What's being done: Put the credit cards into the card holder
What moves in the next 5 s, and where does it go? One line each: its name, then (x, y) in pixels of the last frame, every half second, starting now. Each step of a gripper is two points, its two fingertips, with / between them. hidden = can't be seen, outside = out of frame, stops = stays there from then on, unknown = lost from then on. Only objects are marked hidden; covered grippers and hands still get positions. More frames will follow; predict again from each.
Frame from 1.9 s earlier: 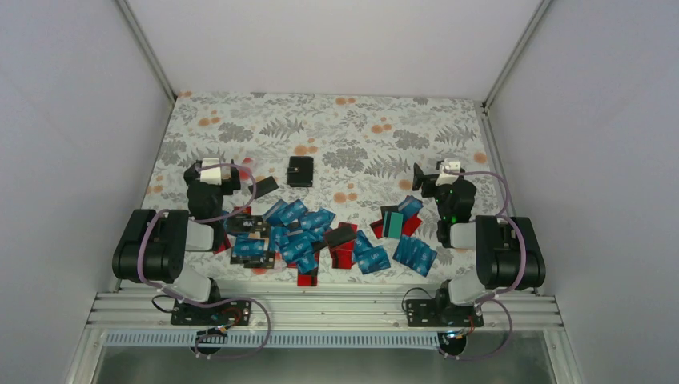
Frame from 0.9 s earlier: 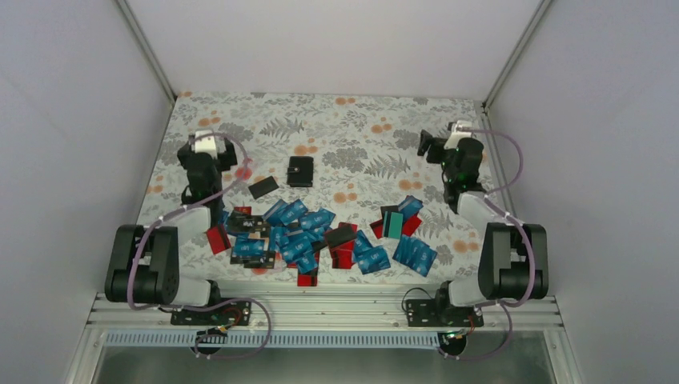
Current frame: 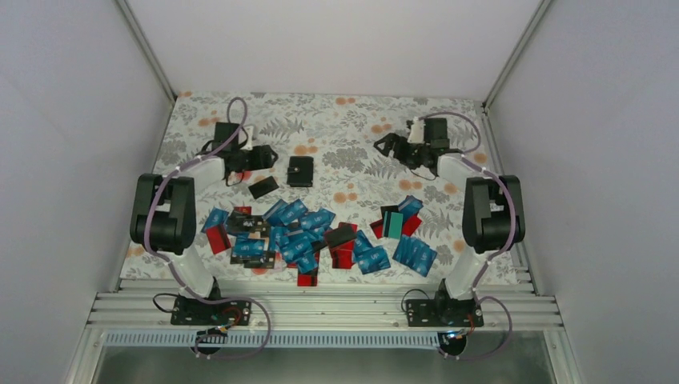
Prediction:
black card holder: (300, 171) (300, 171) (300, 171) (306, 168) (314, 160) (321, 153) (322, 149) (322, 145) (322, 143) (327, 152) (330, 160)
robot's left gripper: (258, 160)/(278, 156) (281, 176)/(294, 174) (289, 180)/(294, 179) (299, 181)/(300, 181) (308, 167)/(308, 167) (313, 160)/(314, 160) (314, 155)/(315, 155) (315, 153)/(315, 153) (313, 153)/(314, 153) (285, 157)/(305, 160) (307, 162)/(329, 168)
robot's right gripper: (375, 145)/(394, 154) (356, 153)/(374, 161) (356, 154)/(373, 161) (347, 163)/(362, 169) (337, 159)/(348, 165) (333, 157)/(339, 164) (331, 156)/(333, 160) (328, 152)/(329, 155) (329, 150)/(330, 151) (334, 158)/(335, 158) (334, 169)/(335, 169)

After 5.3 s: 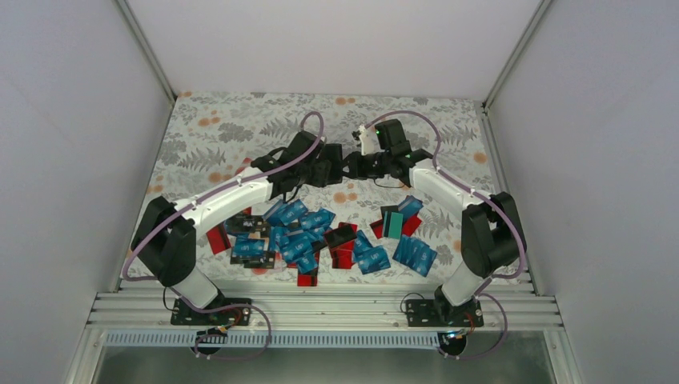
black card holder: (331, 163) (332, 164) (332, 166) (331, 172) (331, 175) (331, 176) (332, 181) (335, 186) (337, 185) (332, 185) (329, 185)
robot's left gripper: (306, 163)/(328, 169) (308, 161)/(331, 167) (298, 159)/(322, 165) (264, 162)/(288, 163) (300, 178)/(318, 181) (311, 176)/(320, 178) (316, 177)/(317, 178) (324, 173)/(324, 174) (329, 169)/(330, 169) (318, 165)/(319, 165) (300, 183)/(301, 183)
robot's right gripper: (334, 170)/(336, 170) (336, 170)/(337, 170) (335, 172)/(336, 172) (335, 178)/(337, 178) (335, 180)/(336, 181) (335, 181)/(336, 181) (334, 190)/(349, 192) (340, 191)/(360, 194) (339, 185)/(356, 187) (343, 190)/(354, 191) (337, 188)/(346, 190)

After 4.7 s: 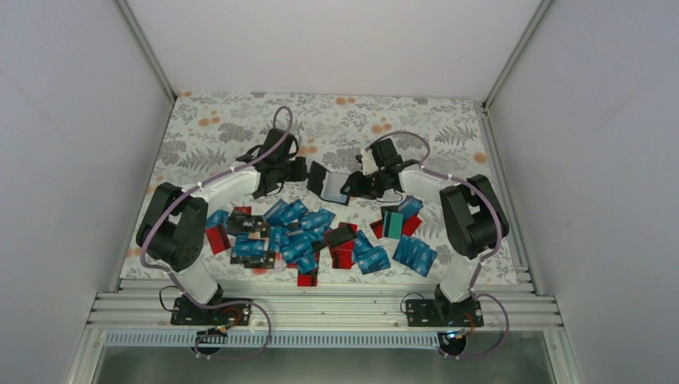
robot's left gripper: (304, 170)/(305, 170) (299, 185)/(300, 185) (300, 184)/(301, 184) (294, 190)/(302, 190) (281, 182)/(302, 182) (278, 190)/(300, 192) (300, 211)/(319, 218) (347, 237)/(360, 255) (362, 245)/(373, 264) (361, 252)/(371, 272) (363, 251)/(370, 265)
robot's right gripper: (341, 191)/(350, 193) (334, 186)/(344, 188) (320, 180)/(330, 183) (313, 188)/(323, 191) (313, 187)/(324, 190) (315, 179)/(328, 181) (329, 187)/(343, 187) (362, 184)/(390, 186) (383, 199)/(413, 207) (386, 204)/(415, 213) (385, 204)/(415, 213)

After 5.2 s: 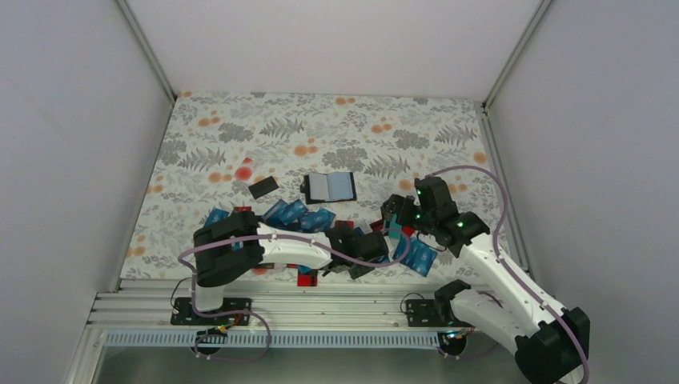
blue credit card: (372, 258) (365, 251) (365, 250) (364, 250) (366, 249) (367, 250) (367, 250) (364, 242) (360, 227) (355, 211) (345, 191)
blue credit card: (359, 240) hidden (358, 236) (358, 236) (358, 236) (358, 236) (358, 236) (356, 233) (353, 227) (350, 222) (349, 219)
black credit card: (337, 234) (331, 220) hidden hidden hidden hidden hidden hidden hidden (330, 219) (330, 219)
robot's left gripper: (362, 251)/(367, 261) (348, 237)/(348, 238) (355, 237)/(357, 240) (350, 247)/(350, 248) (350, 248)/(350, 248) (352, 247)/(352, 247) (352, 247)/(352, 247) (352, 247)/(352, 247) (352, 247)/(352, 247) (339, 228)/(344, 231) (304, 180)/(314, 182)
robot's right gripper: (384, 204)/(414, 214) (381, 205)/(410, 215) (368, 247)/(393, 254) (366, 249)/(389, 257) (365, 243)/(388, 249) (366, 241)/(382, 245) (369, 243)/(380, 246) (369, 246)/(386, 250) (373, 255)/(377, 256) (365, 234)/(366, 234) (357, 194)/(358, 194)

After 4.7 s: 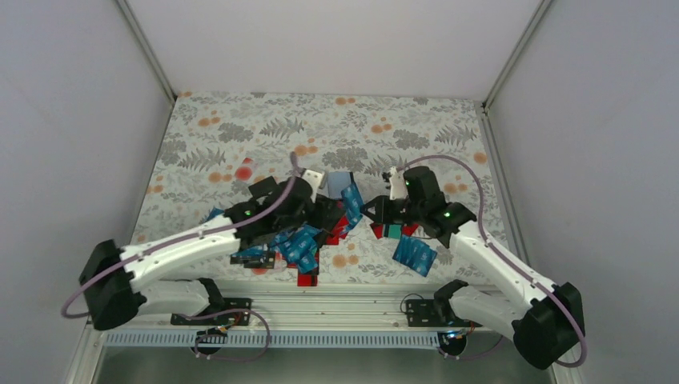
blue credit card: (352, 202) (337, 182) (330, 177) (348, 178) (368, 204) (373, 207) (376, 215) stops
black credit card: (330, 219) (330, 219) (330, 219) (330, 219) (330, 219) (330, 219) (335, 218) (346, 210) (353, 208) (361, 234) (368, 247)
red credit card: (335, 227) (335, 227) (335, 227) (335, 227) (335, 227) (335, 227) (337, 226) hidden hidden (379, 247) (378, 247)
robot's left gripper: (325, 198)/(336, 202) (297, 165)/(306, 167) (303, 158)/(309, 162) (303, 174)/(313, 177) (322, 209)/(343, 222) (318, 215)/(339, 230) (324, 218)/(338, 228) (337, 211)/(350, 221) (343, 212)/(354, 223) (325, 203)/(345, 216) (323, 210)/(340, 222)
robot's right gripper: (361, 209)/(362, 209) (350, 187)/(351, 186) (345, 189)/(345, 188) (355, 180)/(355, 180) (375, 213)/(376, 213) (378, 213)/(379, 213) (377, 212)/(387, 214) (365, 204)/(387, 208) (360, 204)/(367, 206) (352, 207)/(358, 209) (363, 200)/(372, 201)

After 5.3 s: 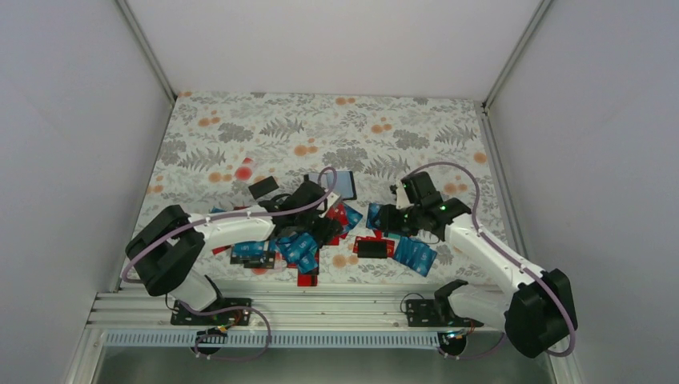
robot's left gripper: (324, 218)/(341, 230) (291, 240)/(310, 246) (286, 247)/(292, 248) (287, 250)/(289, 250) (291, 248)/(291, 248) (290, 248)/(291, 248) (291, 247)/(292, 247) (291, 247)/(292, 247) (281, 249)/(288, 249) (296, 207)/(310, 211) (288, 190)/(299, 200)
robot's right gripper: (372, 223)/(383, 225) (351, 236)/(361, 237) (338, 235)/(347, 236) (337, 235)/(347, 237) (322, 240)/(332, 242) (314, 242)/(324, 244) (310, 240)/(318, 242) (312, 241)/(315, 242) (313, 239)/(313, 239) (318, 214)/(318, 213) (316, 213)/(316, 212)

